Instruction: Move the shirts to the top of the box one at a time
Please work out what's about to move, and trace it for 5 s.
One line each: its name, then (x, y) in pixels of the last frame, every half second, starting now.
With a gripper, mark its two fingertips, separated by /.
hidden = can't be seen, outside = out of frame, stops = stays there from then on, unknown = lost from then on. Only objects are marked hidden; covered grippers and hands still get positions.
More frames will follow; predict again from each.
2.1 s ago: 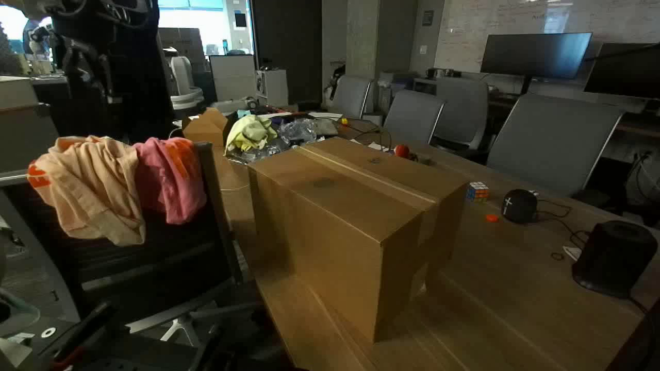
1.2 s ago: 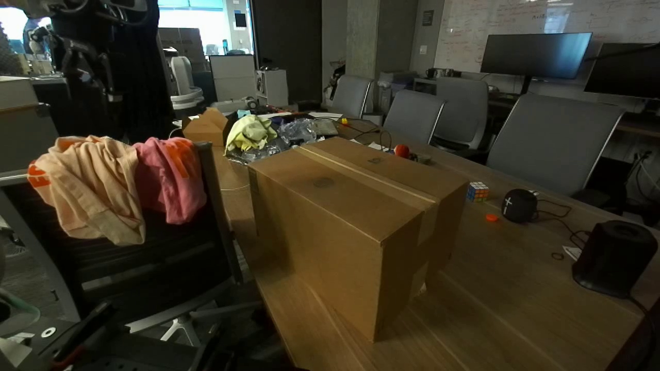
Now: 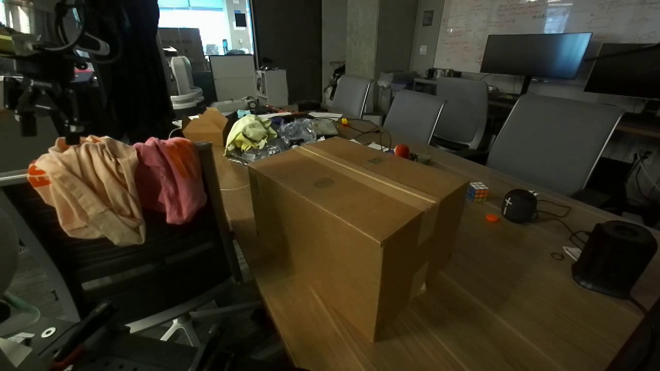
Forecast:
peach shirt: (91, 187) (91, 187) (90, 187) (87, 187) (81, 185) (79, 174) (81, 145) (95, 125) (139, 102) (178, 88) (210, 88)
gripper: (75, 143)/(35, 136) (76, 153)/(36, 146) (87, 160)/(51, 155) (83, 161)/(66, 159) (78, 158)/(70, 157) (79, 139)/(72, 139) (77, 105)/(70, 104) (88, 82)/(82, 82) (138, 60)/(133, 59) (174, 45)/(171, 43) (205, 47)/(204, 45)

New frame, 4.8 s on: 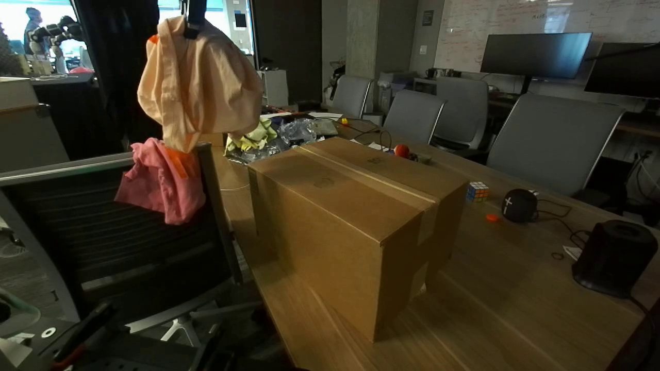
peach shirt: (199, 82) (227, 96) (256, 90) (284, 85) (301, 120) (318, 155) (331, 180) stops
gripper: (193, 43)/(191, 41) (220, 55)/(220, 52) (233, 58)/(233, 55) (275, 46)/(277, 43) (320, 37)/(324, 34) (320, 38)/(330, 32) (269, 60)/(289, 49) (206, 84)/(221, 73) (152, 101)/(156, 92) (125, 113)/(114, 106) (140, 120)/(116, 119)

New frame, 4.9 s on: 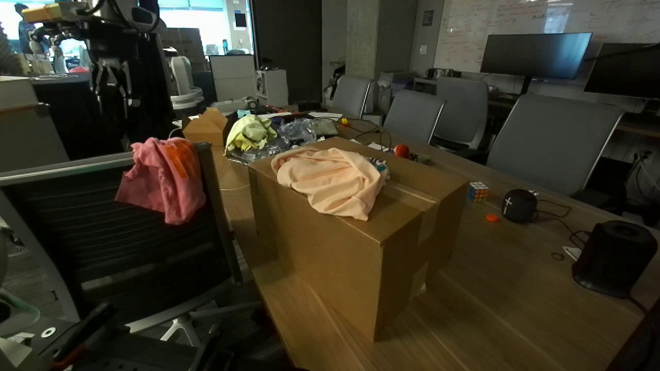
pink shirt with orange print: (164, 179) (164, 179) (164, 179) (164, 179) (166, 181) (163, 181) (161, 179) (160, 166) (159, 154) (170, 124) (200, 115)
gripper: (134, 119)/(112, 116) (152, 125)/(129, 122) (153, 136)/(131, 133) (152, 145)/(131, 142) (155, 149)/(135, 146) (156, 150)/(138, 148) (155, 152)/(148, 151) (153, 149)/(151, 149) (162, 119)/(159, 119) (171, 86)/(169, 86) (200, 79)/(199, 78)

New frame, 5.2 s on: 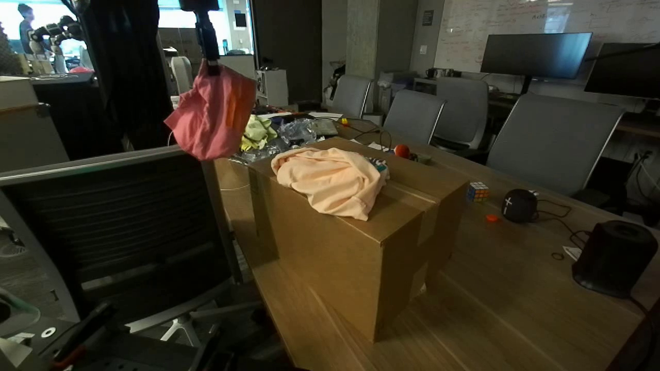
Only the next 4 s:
pink shirt with orange print: (212, 112) (235, 113) (258, 114) (284, 113) (306, 119) (303, 166) stops
gripper: (218, 78)/(217, 78) (254, 78)/(254, 77) (257, 78)/(258, 78) (274, 66)/(276, 66) (299, 38)/(306, 35) (271, 64)/(288, 59) (217, 81)/(226, 76) (168, 88)/(166, 87) (161, 96)/(139, 94)

